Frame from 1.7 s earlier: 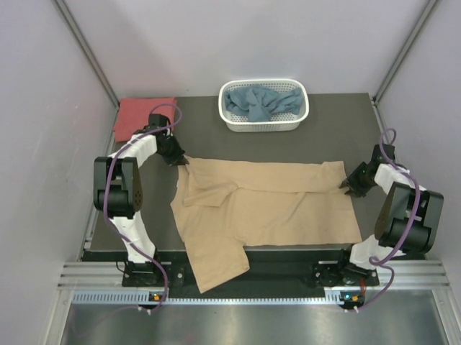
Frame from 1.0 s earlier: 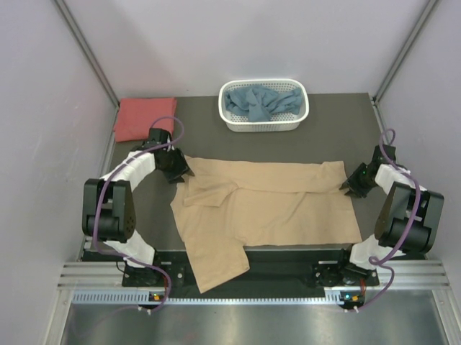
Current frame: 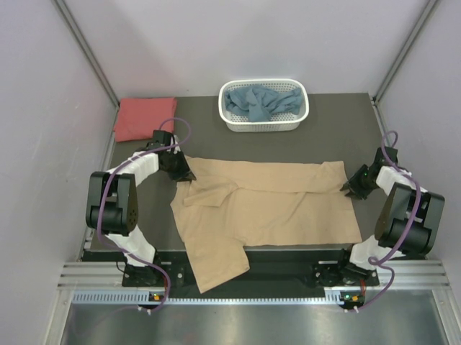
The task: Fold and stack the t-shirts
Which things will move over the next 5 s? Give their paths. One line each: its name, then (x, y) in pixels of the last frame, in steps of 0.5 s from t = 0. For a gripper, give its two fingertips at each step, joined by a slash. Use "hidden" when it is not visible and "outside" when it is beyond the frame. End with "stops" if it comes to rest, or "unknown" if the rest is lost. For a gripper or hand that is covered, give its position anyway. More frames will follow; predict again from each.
tan t-shirt: (256, 212) (257, 212) (257, 212) (257, 211) (257, 207) (257, 203) (258, 201) (258, 202) (257, 204) (257, 206) (257, 209)
robot's left gripper: (195, 179)/(195, 179) (195, 178)/(195, 178) (195, 179)/(195, 179) (196, 179)/(196, 179) (192, 154)/(192, 154) (186, 145)/(186, 145) (184, 143)/(184, 143) (182, 142)/(182, 142) (183, 153)/(183, 153) (184, 158)/(184, 158) (183, 171)/(183, 171)
robot's right gripper: (343, 190)/(346, 195) (345, 190)/(345, 191) (347, 188)/(347, 188) (347, 186)/(347, 186) (353, 162)/(353, 162) (352, 152)/(352, 152) (349, 142)/(349, 142) (345, 141)/(345, 141) (346, 152)/(346, 152) (347, 154)/(347, 154) (344, 170)/(344, 170)

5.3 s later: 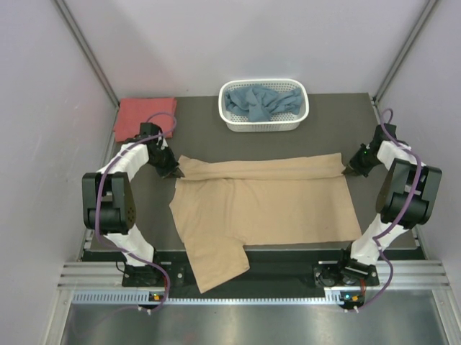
robot's left gripper: (183, 176)/(183, 176) (184, 175)/(184, 175) (184, 163)/(190, 159) (178, 166)/(179, 166) (181, 178)/(183, 177) (183, 177)/(186, 175) (185, 174)/(186, 173) (186, 170)/(186, 170) (184, 175)/(184, 175) (184, 196)/(184, 196) (177, 178)/(186, 172)

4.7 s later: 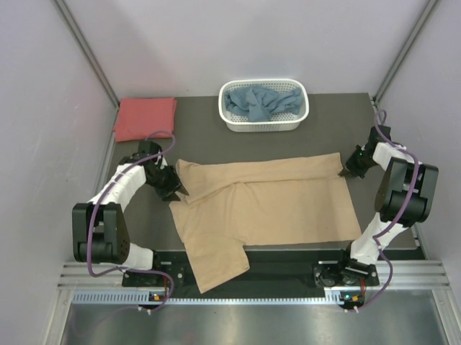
robot's left gripper: (181, 199)/(188, 194) (178, 167)/(185, 162) (175, 164)/(183, 159) (179, 164)/(188, 157) (182, 164)/(188, 160) (183, 164)/(186, 161) (182, 162)/(182, 162) (180, 161)/(180, 161) (177, 161)/(177, 161) (167, 160)/(175, 154) (176, 166)/(182, 164)
robot's right gripper: (340, 175)/(340, 175) (340, 176)/(340, 176) (340, 178)/(342, 179) (340, 155)/(350, 161) (334, 154)/(345, 159) (333, 154)/(338, 157) (335, 155)/(335, 155) (337, 154)/(337, 154) (339, 153)/(339, 153) (339, 147)/(346, 152) (337, 139)/(348, 143)

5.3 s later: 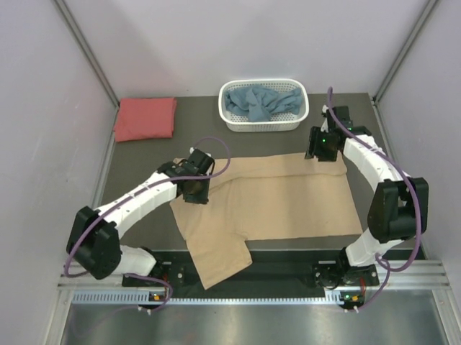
robot's left gripper: (199, 202)/(204, 202) (206, 197)/(212, 199) (208, 192)/(213, 194) (210, 188)/(210, 188) (217, 189)/(217, 189) (217, 203)/(217, 203) (209, 192)/(219, 194) (200, 184)/(208, 182) (198, 189)/(204, 186) (197, 190)/(204, 187) (185, 180)/(195, 176)
robot's right gripper: (306, 157)/(318, 159) (306, 163)/(318, 165) (308, 162)/(319, 164) (307, 163)/(319, 164) (296, 165)/(305, 167) (247, 184)/(251, 187) (235, 191)/(239, 193) (232, 198)/(235, 199) (232, 200)/(232, 200) (240, 202)/(240, 202) (254, 192)/(263, 191)

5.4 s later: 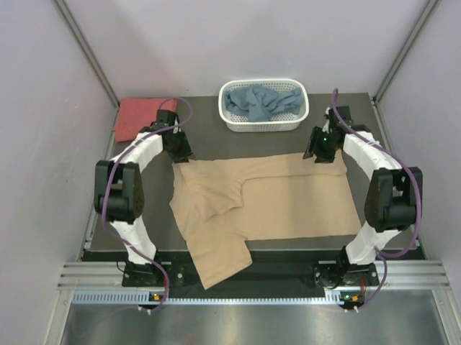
tan t-shirt: (258, 206) (258, 206) (260, 203) (261, 201) (261, 201) (261, 201) (259, 200) (247, 193) stops
robot's left gripper: (189, 161)/(194, 158) (188, 166)/(192, 163) (183, 158)/(187, 155) (170, 144)/(178, 140) (170, 151)/(182, 147) (176, 161)/(188, 159) (180, 160)/(180, 160) (174, 145)/(175, 145) (154, 166)/(166, 163) (175, 226)/(184, 222) (181, 244)/(190, 238)
robot's right gripper: (304, 158)/(314, 161) (321, 159)/(331, 163) (324, 153)/(334, 156) (323, 149)/(334, 153) (320, 137)/(333, 142) (319, 147)/(332, 151) (317, 147)/(330, 151) (318, 159)/(331, 163) (310, 168)/(325, 171) (298, 187)/(311, 188) (302, 187)/(315, 188)

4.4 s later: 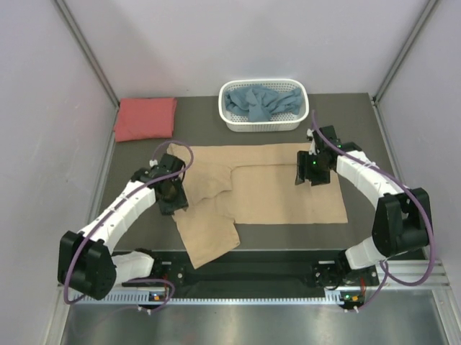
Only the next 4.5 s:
tan t-shirt: (245, 192) (245, 192) (246, 191) (246, 191) (247, 190) (247, 189) (246, 188) (248, 183) (252, 173) (251, 170)
robot's left gripper: (174, 213)/(184, 209) (180, 243)/(189, 237) (189, 237)/(190, 236) (190, 234)/(190, 234) (197, 225)/(197, 225) (197, 217)/(197, 217) (185, 214)/(185, 214) (184, 198)/(184, 198) (183, 176)/(183, 176) (182, 164)/(182, 164)
robot's right gripper: (297, 183)/(311, 184) (300, 185)/(315, 187) (305, 187)/(318, 189) (340, 203)/(350, 209) (341, 216)/(351, 224) (342, 218)/(348, 223) (344, 220)/(344, 220) (346, 205)/(346, 205) (343, 187)/(343, 187) (338, 171)/(338, 171)

